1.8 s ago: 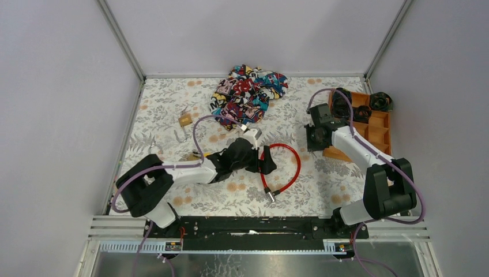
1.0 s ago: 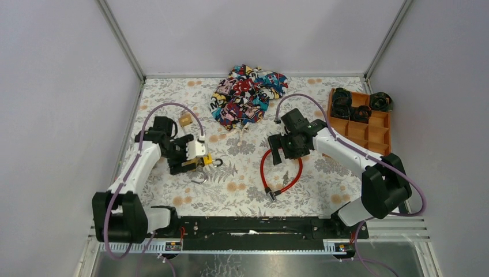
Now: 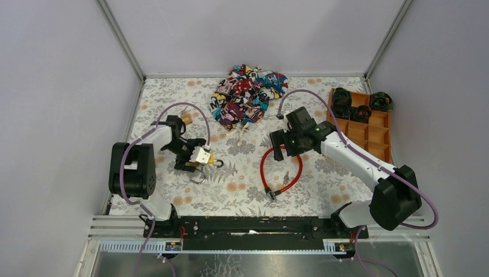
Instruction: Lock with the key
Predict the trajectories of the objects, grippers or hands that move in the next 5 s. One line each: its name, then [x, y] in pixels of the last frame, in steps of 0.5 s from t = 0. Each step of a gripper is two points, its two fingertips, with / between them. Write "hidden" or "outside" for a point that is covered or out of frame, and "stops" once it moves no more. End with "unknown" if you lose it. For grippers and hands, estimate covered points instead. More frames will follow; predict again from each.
large brass padlock: [193, 166] [195, 165] [197, 164] [201, 162] [205, 160] [208, 157] [216, 142] [219, 133] [219, 130] [220, 131] [226, 144]
robot's left gripper: [200, 153]/[193, 171] [200, 155]/[192, 170] [199, 155]/[194, 169] [197, 155]/[197, 170] [201, 151]/[202, 167] [201, 144]/[204, 163] [213, 129]/[214, 148] [216, 120]/[217, 122] [214, 115]/[217, 119] [218, 120]/[220, 125] [223, 145]/[224, 150]
robot's right gripper: [275, 158]/[294, 152] [277, 157]/[295, 150] [271, 153]/[289, 147] [208, 152]/[221, 150] [197, 157]/[207, 159] [197, 154]/[199, 154] [213, 129]/[214, 131] [214, 124]/[215, 126] [215, 120]/[216, 122] [218, 123]/[227, 125] [235, 144]/[243, 135]

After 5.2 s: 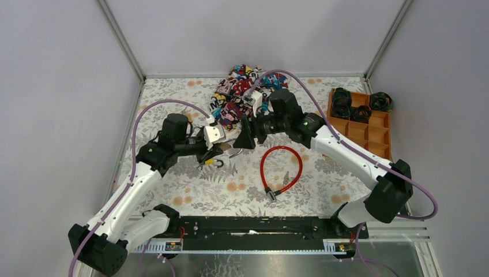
large brass padlock: [228, 148] [229, 147] [231, 146] [233, 144] [235, 143] [236, 141] [238, 140] [240, 138] [241, 137] [243, 136] [245, 134]
robot's left gripper: [223, 147]/[224, 152] [227, 152]/[228, 157] [233, 155]/[233, 159] [235, 152]/[236, 156] [242, 150]/[242, 155] [243, 152]/[243, 157] [255, 157]/[254, 162] [255, 151]/[255, 156] [252, 149]/[252, 154] [252, 148]/[252, 152] [250, 135]/[251, 139]
robot's right gripper: [233, 146]/[240, 138] [237, 162]/[240, 147] [242, 156]/[242, 154] [251, 162]/[252, 142] [258, 155]/[260, 141] [259, 150]/[259, 148] [262, 145]/[263, 144] [266, 144]/[267, 143] [261, 139]/[261, 138] [262, 138]/[262, 137] [259, 130]/[259, 129]

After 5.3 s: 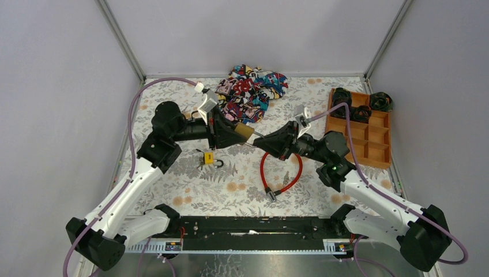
large brass padlock: [246, 133] [249, 132] [251, 132] [250, 134] [250, 130] [250, 115] [251, 107] [259, 128] [266, 145] [258, 144] [253, 148]
robot's left gripper: [247, 133]/[248, 137] [250, 134]/[251, 138] [253, 132]/[254, 137] [253, 136]/[254, 140] [256, 132]/[257, 136] [258, 120]/[259, 123] [257, 109]/[259, 112] [274, 142]/[273, 146] [273, 144]/[273, 148] [261, 150]/[262, 154] [252, 149]/[253, 154]
robot's right gripper: [252, 144]/[253, 142] [251, 145]/[251, 144] [258, 141]/[258, 140] [261, 141]/[262, 140] [261, 134]/[262, 132] [259, 116]/[260, 114] [256, 106]/[257, 104] [251, 134]/[251, 132] [257, 136]/[257, 134] [264, 151]/[271, 128] [261, 150]/[269, 130]

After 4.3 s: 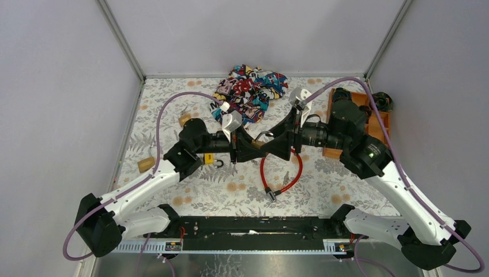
large brass padlock: [260, 142] [255, 147] [250, 151] [250, 147] [252, 138] [252, 134] [252, 136] [252, 135] [253, 133] [254, 131] [255, 129]
robot's left gripper: [267, 147]/[267, 152] [252, 141]/[254, 145] [252, 153]/[253, 158] [251, 155]/[252, 160] [245, 128]/[251, 149] [252, 128]/[253, 143] [255, 136]/[255, 140] [256, 134]/[256, 138] [261, 136]/[261, 140] [268, 124]/[268, 129] [265, 121]/[265, 126]
robot's right gripper: [260, 148]/[265, 134] [265, 145]/[275, 126] [257, 155]/[263, 136] [255, 154]/[255, 154] [263, 138]/[263, 137] [260, 137]/[260, 136] [262, 135]/[262, 134] [260, 133]/[260, 132] [262, 134]/[262, 133] [265, 118]/[265, 117] [262, 114]/[262, 113]

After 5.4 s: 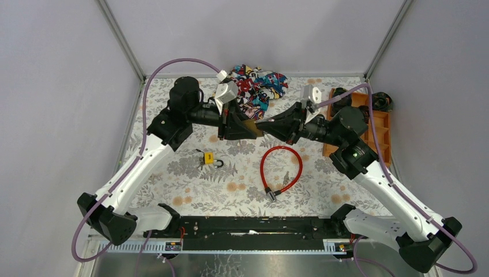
large brass padlock: [255, 128] [249, 131] [247, 128] [247, 129] [252, 158] [251, 163] [250, 159] [250, 154] [251, 151] [252, 147] [253, 145]
robot's left gripper: [257, 127]/[257, 132] [250, 128]/[251, 133] [238, 114]/[241, 119] [244, 120]/[246, 124] [250, 156]/[249, 162] [248, 164]/[248, 170] [246, 148]/[247, 159] [250, 153]/[250, 156] [252, 144]/[252, 147] [255, 143]/[255, 146] [257, 144]/[257, 148]
robot's right gripper: [256, 127]/[256, 126] [256, 142]/[259, 129] [260, 114]/[275, 109] [253, 121]/[266, 125] [262, 160]/[267, 138] [256, 170]/[256, 164] [254, 160]/[254, 159] [255, 159]/[255, 158] [265, 156]/[272, 133] [267, 151]/[270, 142] [267, 148]/[267, 147]

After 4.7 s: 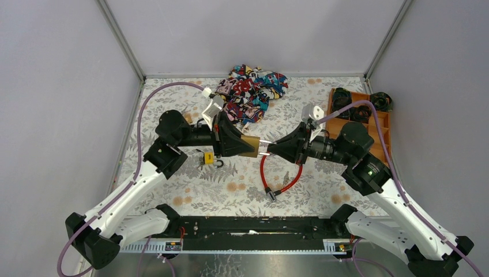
large brass padlock: [252, 146] [253, 145] [256, 142] [260, 138] [263, 136] [265, 135] [268, 133] [267, 135] [266, 138] [266, 145] [264, 150]
robot's left gripper: [256, 144]/[255, 147] [257, 142]/[257, 146] [262, 138]/[261, 142] [267, 132]/[266, 136] [266, 130]/[265, 134] [268, 131]/[267, 135] [272, 126]/[271, 130] [269, 130]/[268, 134] [267, 132]/[267, 137] [266, 138]/[266, 144] [266, 148]/[266, 153]
robot's right gripper: [268, 148]/[268, 146] [266, 145]/[266, 144] [268, 136]/[268, 135] [274, 129]/[274, 128] [272, 126]/[272, 125] [273, 125]/[273, 124] [275, 120]/[275, 119] [272, 125]/[272, 124] [270, 126]/[270, 125] [271, 133]/[271, 132] [272, 145]/[273, 144]

